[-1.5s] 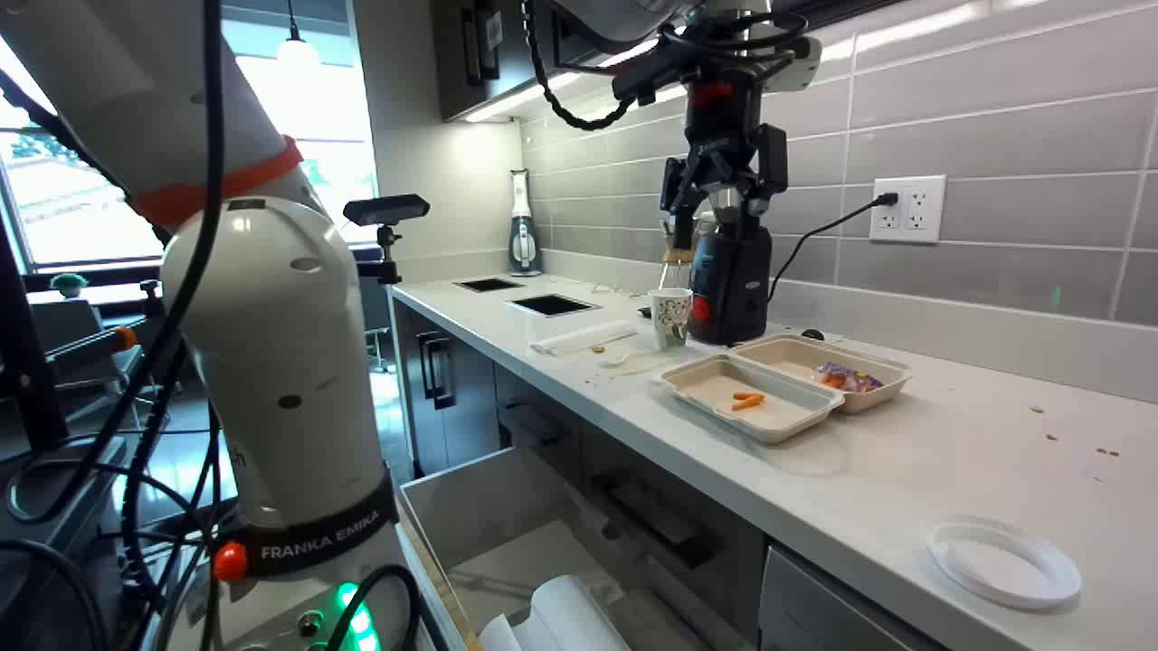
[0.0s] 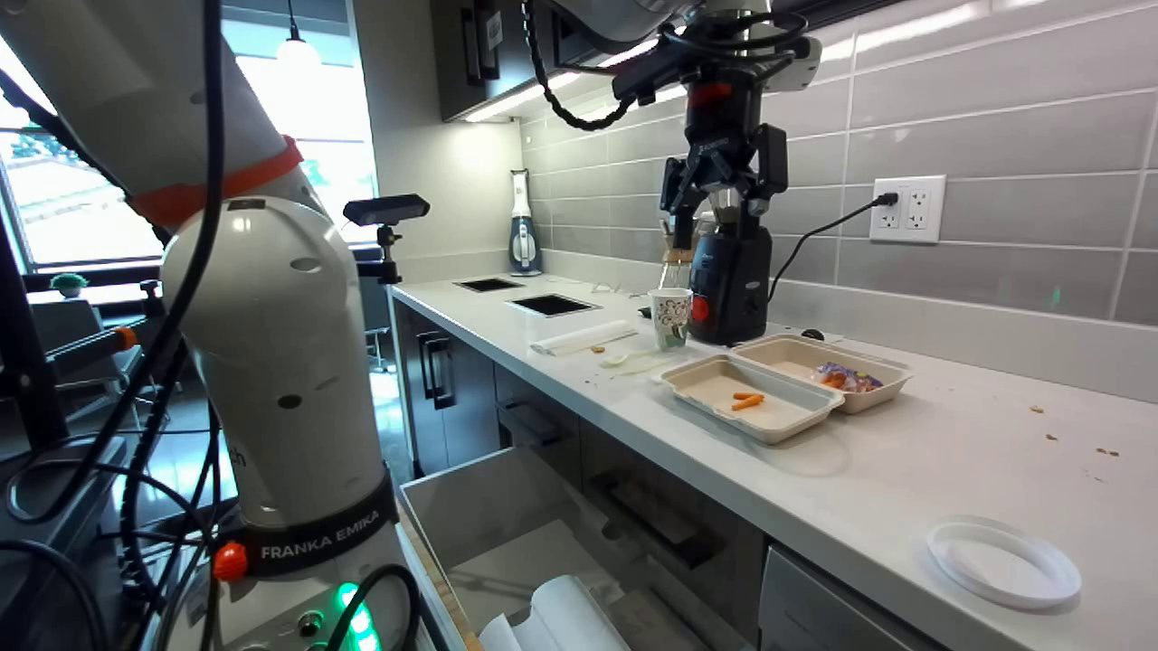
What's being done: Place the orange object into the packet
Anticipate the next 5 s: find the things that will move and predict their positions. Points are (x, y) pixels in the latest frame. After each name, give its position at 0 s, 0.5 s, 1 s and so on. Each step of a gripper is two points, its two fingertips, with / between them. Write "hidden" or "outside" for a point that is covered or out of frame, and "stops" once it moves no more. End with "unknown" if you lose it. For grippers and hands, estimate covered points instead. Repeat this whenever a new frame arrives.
gripper: (749, 242)/(687, 250) (749, 243)/(687, 251) (738, 261)/(692, 270) (735, 287)/(702, 295) (750, 285)/(718, 284) (731, 309)/(698, 301) (735, 308)/(701, 302) (739, 326)/(703, 318) (736, 352)/(700, 340) (741, 376)/(710, 360) (745, 389)/(716, 372)

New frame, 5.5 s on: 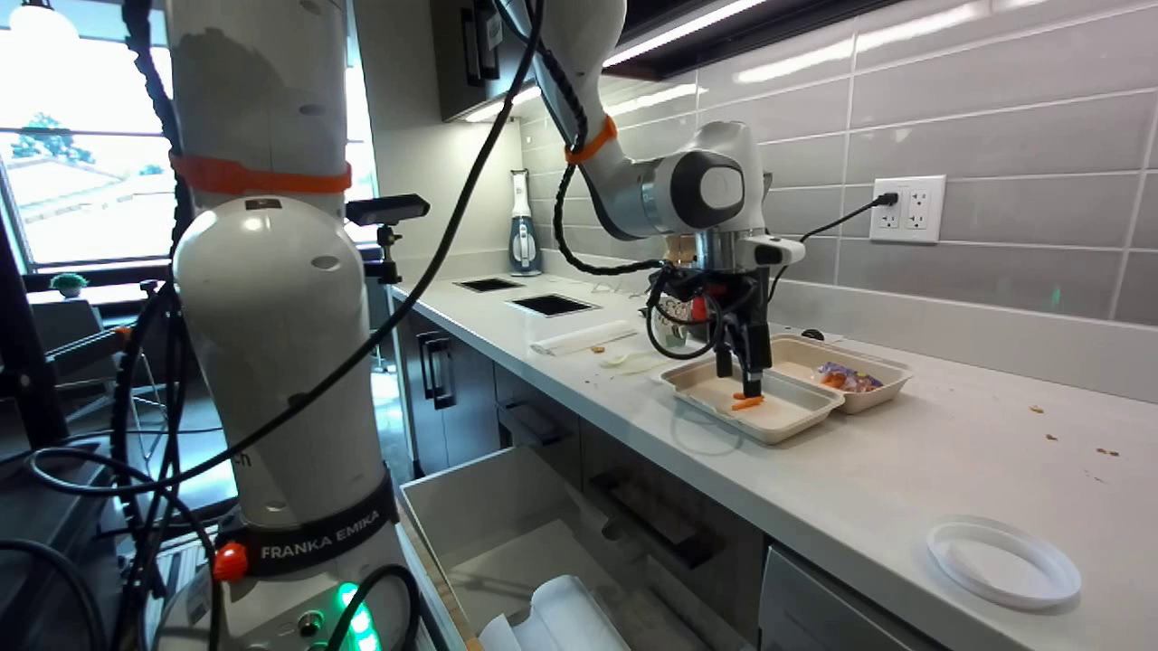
orange snack pieces: (747, 400) (747, 400) (747, 400) (747, 398) (746, 395) (751, 389) (760, 373) (775, 354) (794, 361) (800, 357) (805, 363)
gripper: (753, 396)/(726, 377) (758, 398)/(734, 379) (756, 398)/(733, 378) (746, 404)/(733, 392) (742, 402)/(737, 398) (750, 399)/(745, 395) (759, 382)/(753, 378) (779, 360)/(771, 356) (797, 368)/(789, 364) (805, 362)/(796, 358) (809, 367)/(799, 363)

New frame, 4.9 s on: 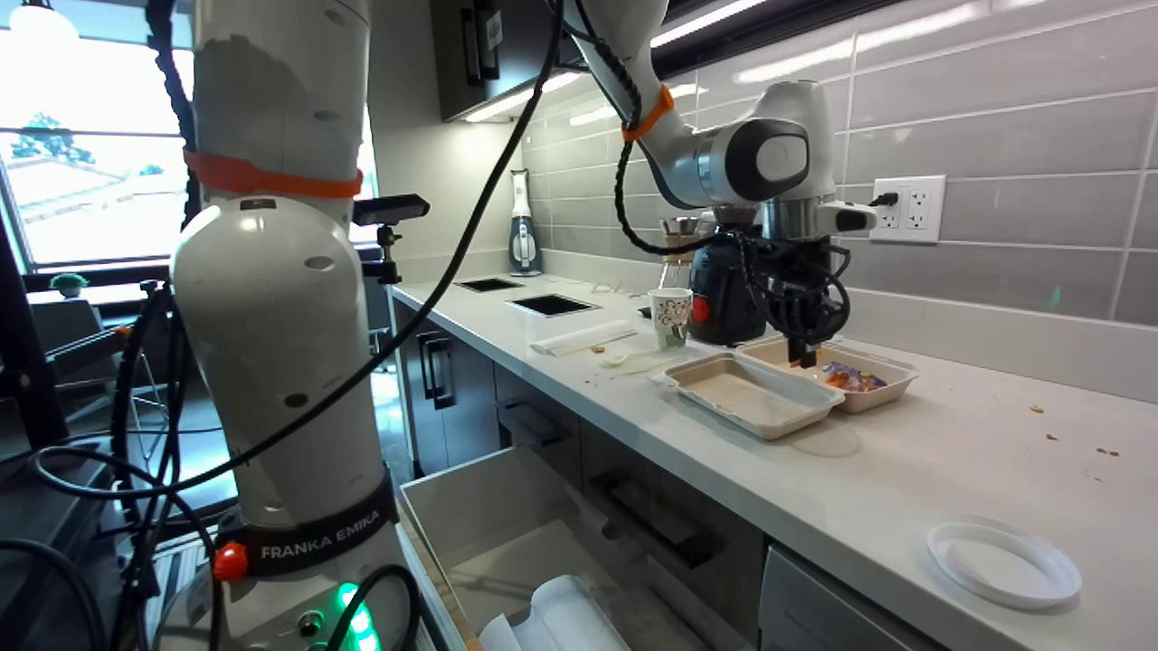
orange snack pieces: (803, 362) (814, 368) (822, 373) (830, 378) stops
gripper: (808, 366)/(798, 362) (817, 368)/(807, 365) (825, 373)/(814, 369) (832, 377)/(821, 374) (835, 377)/(823, 373) (827, 381)/(815, 378) (832, 381)/(821, 378) (841, 385)/(829, 382) (848, 386)/(836, 383) stops

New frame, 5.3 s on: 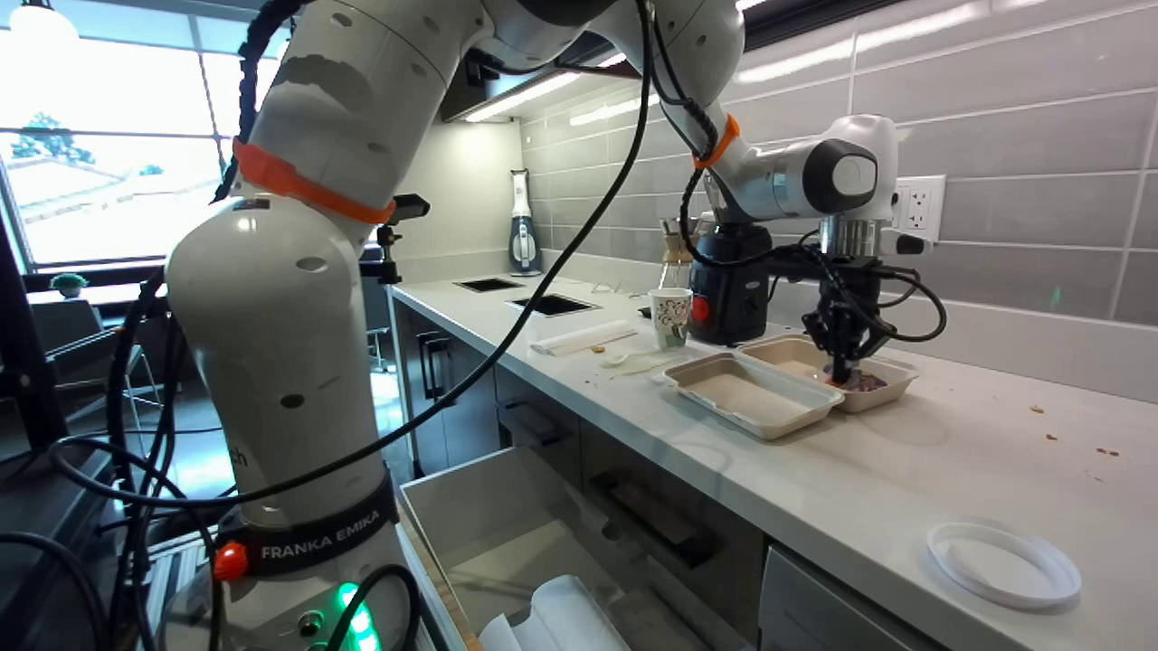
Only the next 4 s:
gripper: (844, 383)/(841, 382) (839, 380)/(839, 379) (819, 353)/(819, 353) (819, 330)/(819, 330) (821, 310)/(803, 308) (821, 290)/(773, 288) (802, 265)/(753, 265) (788, 245)/(740, 247) (787, 245)/(739, 247)

